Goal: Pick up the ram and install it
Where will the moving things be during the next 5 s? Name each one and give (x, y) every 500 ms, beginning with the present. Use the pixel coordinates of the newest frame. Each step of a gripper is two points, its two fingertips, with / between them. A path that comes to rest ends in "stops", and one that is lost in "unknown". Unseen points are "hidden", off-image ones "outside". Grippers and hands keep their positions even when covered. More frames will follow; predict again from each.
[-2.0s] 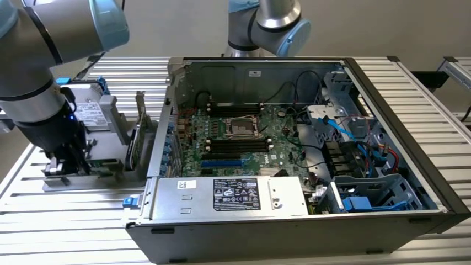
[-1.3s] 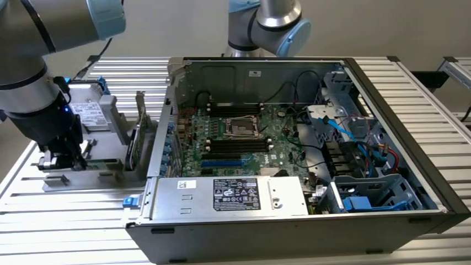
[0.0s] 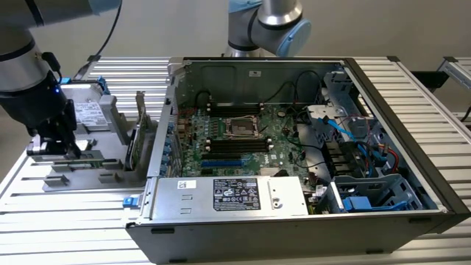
green RAM stick: (66, 156) (65, 149) (66, 143) (68, 136) (71, 129) (74, 122) (79, 116) (85, 111) (91, 107) (98, 103) (106, 99)
gripper: (73, 155)/(72, 156) (72, 148)/(71, 149) (73, 141)/(73, 142) (76, 134)/(75, 136) (79, 127)/(78, 129) (82, 120)/(81, 121) (88, 115)/(87, 116) (94, 110)/(94, 111) (101, 105)/(101, 107) (109, 101)/(108, 102) (117, 97)/(117, 99)

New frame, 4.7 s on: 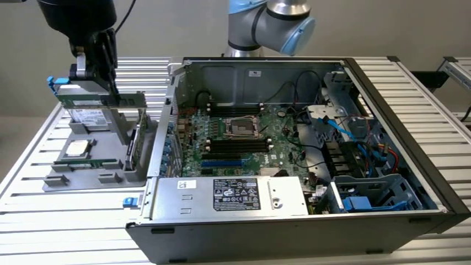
green RAM stick: (101, 101) (110, 98) (120, 95) (131, 93) (142, 92) (155, 91) (170, 90) (180, 88) (190, 86) (200, 84) (210, 84)
gripper: (112, 100)/(112, 101) (121, 96)/(120, 98) (131, 94)/(130, 95) (142, 92)/(141, 94) (153, 91)/(153, 93) (164, 90)/(164, 92) (177, 89)/(177, 90) (190, 87)/(190, 88) (200, 85)/(200, 86) (209, 83)/(209, 84) (217, 83)/(217, 85)

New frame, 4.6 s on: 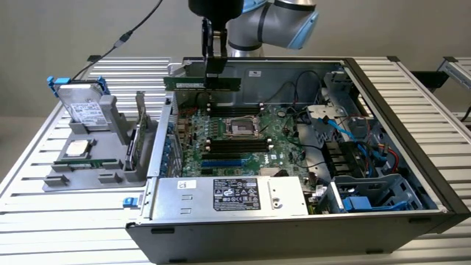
green RAM stick: (202, 84) (211, 84) (220, 84) (230, 84) (233, 85) (234, 86) (236, 88) (239, 89) (240, 90) (241, 92) (242, 94)
gripper: (210, 83)/(210, 84) (219, 83)/(219, 85) (228, 83)/(228, 84) (237, 82)/(237, 84) (240, 83)/(240, 84) (241, 86)/(241, 87) (242, 87)/(242, 88) (245, 88)/(245, 89) (246, 90)/(246, 91) (247, 91)/(247, 92) (248, 93)/(248, 95)

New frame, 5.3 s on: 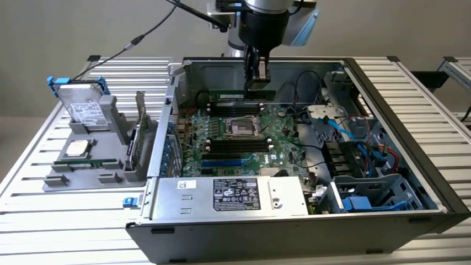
green RAM stick: (242, 95) (242, 95) (242, 95) (242, 95) (241, 97) (239, 100) (237, 104) (235, 107) (234, 110) (234, 113) (233, 116)
gripper: (248, 94)/(249, 96) (248, 94)/(249, 96) (248, 94)/(249, 96) (248, 94)/(249, 96) (247, 97)/(248, 98) (245, 100)/(245, 101) (243, 103)/(243, 104) (242, 107)/(242, 108) (239, 110)/(240, 111) (239, 113)/(239, 114) (239, 116)/(239, 117)

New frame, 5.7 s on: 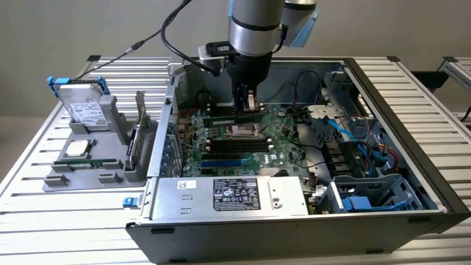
green RAM stick: (233, 120) (234, 122) (236, 124) (237, 127) (239, 129) (239, 132) (239, 134) (239, 135) (239, 137) stops
gripper: (238, 119)/(239, 120) (239, 122)/(240, 123) (241, 124)/(241, 125) (243, 126)/(244, 127) (244, 129)/(244, 130) (244, 131)/(244, 132) (245, 133)/(245, 134) (245, 136)/(245, 137) stops

